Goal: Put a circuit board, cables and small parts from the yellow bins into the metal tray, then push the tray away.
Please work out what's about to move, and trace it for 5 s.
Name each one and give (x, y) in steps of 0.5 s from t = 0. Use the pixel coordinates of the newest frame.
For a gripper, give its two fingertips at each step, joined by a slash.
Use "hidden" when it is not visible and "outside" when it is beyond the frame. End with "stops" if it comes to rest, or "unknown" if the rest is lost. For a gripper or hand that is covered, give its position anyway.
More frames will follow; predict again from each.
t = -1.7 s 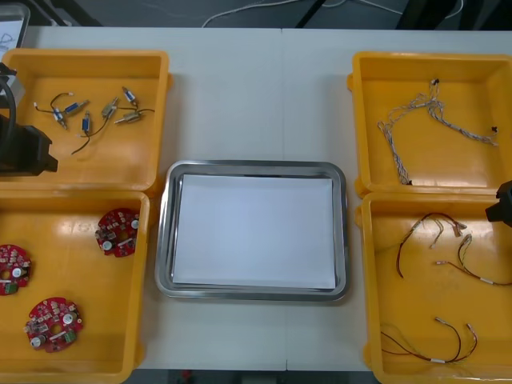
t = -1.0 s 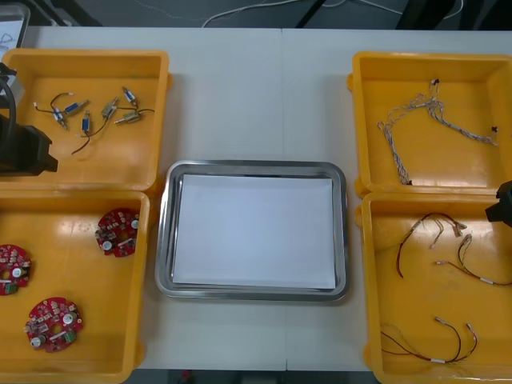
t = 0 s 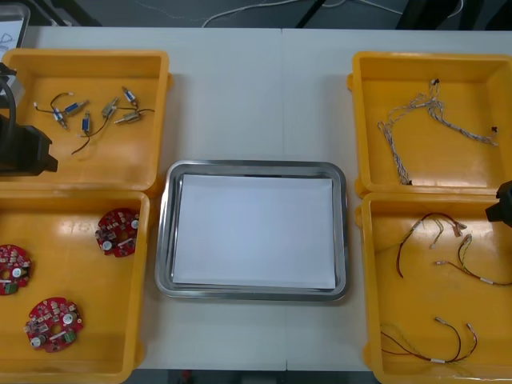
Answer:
robot's left gripper: (54, 167)/(24, 168) (54, 167)/(24, 168) (54, 167)/(24, 168) (54, 167)/(24, 168) (55, 176)/(24, 177) (45, 185)/(15, 187) (19, 238)/outside (36, 281)/(4, 288) (44, 296)/(13, 303) (58, 304)/(27, 311) (61, 315)/(32, 324)
robot's right gripper: (489, 217)/outside (489, 217)/outside (489, 217)/outside (489, 217)/outside (487, 222)/outside (487, 246)/outside (483, 270)/(510, 262) (461, 292)/(486, 281) (451, 309)/(476, 298) (434, 316)/(457, 305) (434, 328)/(457, 316)

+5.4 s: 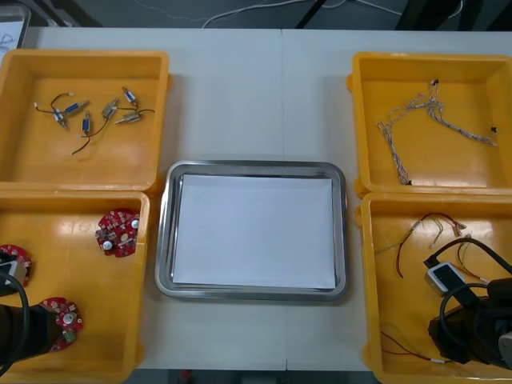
round red circuit board: (54, 324) (54, 324) (54, 324) (54, 324) (54, 324) (54, 323) (54, 322) (53, 306) (46, 281) (31, 251) (40, 205)
robot's left gripper: (58, 334)/(27, 343) (72, 330)/(42, 338) (80, 328)/(51, 335) (83, 330)/(55, 337) (85, 331)/(57, 338) (86, 332)/(59, 340) (73, 337)/(70, 338) (73, 336)/(70, 337) (68, 293)/(65, 294) (48, 268)/(45, 269) (60, 227)/(56, 227)
robot's right gripper: (433, 332)/(456, 320) (428, 333)/(451, 321) (431, 329)/(442, 324) (434, 312)/(435, 312) (437, 290)/(443, 288) (429, 295)/(453, 285) (428, 313)/(450, 301) (436, 328)/(456, 313) (436, 329)/(457, 314) (425, 326)/(446, 310) (435, 316)/(436, 315)

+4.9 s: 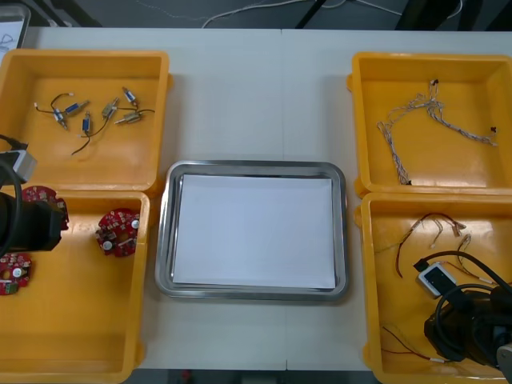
round red circuit board: (38, 214) (49, 169) (58, 149) (100, 158) (155, 186) (171, 213) hidden hidden hidden hidden hidden
red, black and yellow cable: (434, 346) (428, 325) (428, 304) (426, 290) (422, 284) stops
robot's left gripper: (56, 235)/(53, 236) (67, 196)/(64, 196) (78, 174)/(75, 174) (119, 181)/(115, 181) (168, 208)/(165, 207) (183, 242)/(179, 241) (189, 249)/(186, 248) (206, 252)/(202, 251) (212, 247)/(209, 247) (204, 261)/(201, 260) (202, 263)/(199, 263)
robot's right gripper: (435, 317)/(436, 317) (433, 292)/(435, 291) (439, 266)/(440, 265) (441, 247)/(443, 246) (439, 249)/(462, 235) (458, 253)/(485, 245) (457, 268)/(486, 281) (450, 280)/(470, 306) (426, 283)/(440, 312) (416, 283)/(429, 310) (415, 291)/(428, 318)

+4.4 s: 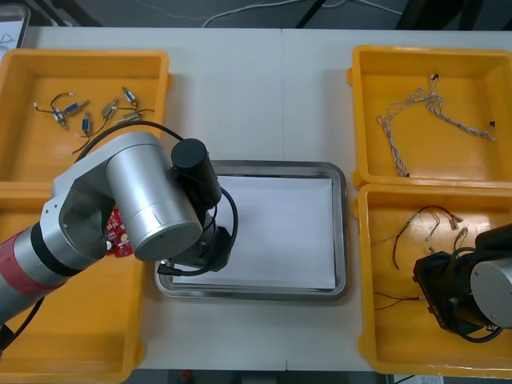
red, black and yellow cable: (422, 284) (422, 285) (422, 287) (422, 288) (428, 282) (439, 275) (434, 272) (414, 268) (379, 262) (344, 256) (315, 261)
robot's left gripper: (206, 258)/(202, 257) (203, 263)/(200, 262) (203, 262)/(200, 262) (215, 263)/(193, 259) (208, 252)/(181, 249) (195, 186)/(166, 187) (131, 140)/(101, 138) (89, 150)/(60, 155) (76, 137)/(49, 142) (69, 124)/(42, 130) (68, 114)/(42, 120)
robot's right gripper: (417, 281)/(430, 308) (415, 290)/(428, 316) (413, 291)/(426, 317) (419, 302)/(420, 303) (433, 295)/(434, 296) (447, 284)/(448, 285) (461, 282)/(462, 282) (431, 259)/(432, 258) (356, 240)/(357, 239) (335, 251)/(336, 250) (312, 256)/(313, 255)

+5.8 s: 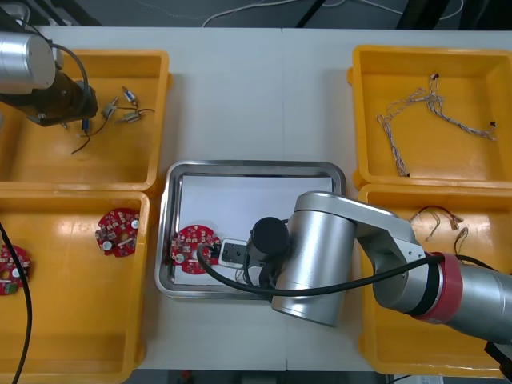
small blue solenoid with wire: (86, 129) (85, 129) (84, 129) (84, 130) (84, 130) (83, 130) (83, 130) (83, 130) (82, 128) (71, 118) (64, 98)
robot's left gripper: (92, 112)/(69, 117) (92, 124)/(68, 128) (94, 122)/(69, 126) (94, 120)/(70, 125) (98, 122)/(77, 125) (98, 122)/(77, 125) (97, 121)/(78, 124) (90, 128)/(83, 129) (91, 130)/(84, 131) (84, 120)/(75, 121) (70, 92)/(60, 92)
robot's right gripper: (278, 268)/(278, 267) (268, 271)/(268, 270) (266, 282)/(271, 255) (279, 277)/(284, 249) (293, 250)/(310, 225) (336, 221)/(363, 209) (392, 189)/(424, 189) (434, 162)/(465, 170) (454, 137)/(486, 142) (429, 117)/(457, 123) (402, 124)/(427, 127)

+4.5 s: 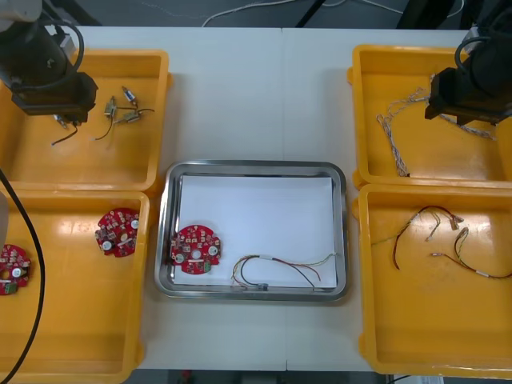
small blue solenoid with wire: (71, 118) (64, 98) (85, 108) (128, 149) (155, 180) (171, 193) (186, 184) (191, 182) (191, 187) (188, 193) (186, 199)
twisted white cable: (396, 130) (396, 130) (396, 130) (396, 130) (396, 131) (396, 132) (396, 129) (408, 121) (405, 118) (399, 116) (392, 114)
robot's left gripper: (84, 120)/(75, 121) (70, 92)/(60, 92) (98, 102)/(89, 102) (148, 141)/(138, 142) (173, 194)/(163, 195) (181, 191)/(172, 192) (195, 184)/(187, 185) (199, 183)/(191, 184) (199, 184)/(191, 185) (193, 194)/(185, 195) (200, 193)/(178, 195)
robot's right gripper: (429, 117)/(457, 123) (402, 124)/(427, 127) (391, 138)/(414, 139) (381, 140)/(404, 141) (380, 146)/(403, 146) (388, 147)/(397, 147) (391, 137)/(391, 137) (405, 127)/(406, 127) (425, 121)/(425, 121) (430, 120)/(431, 119) (392, 116)/(392, 116)

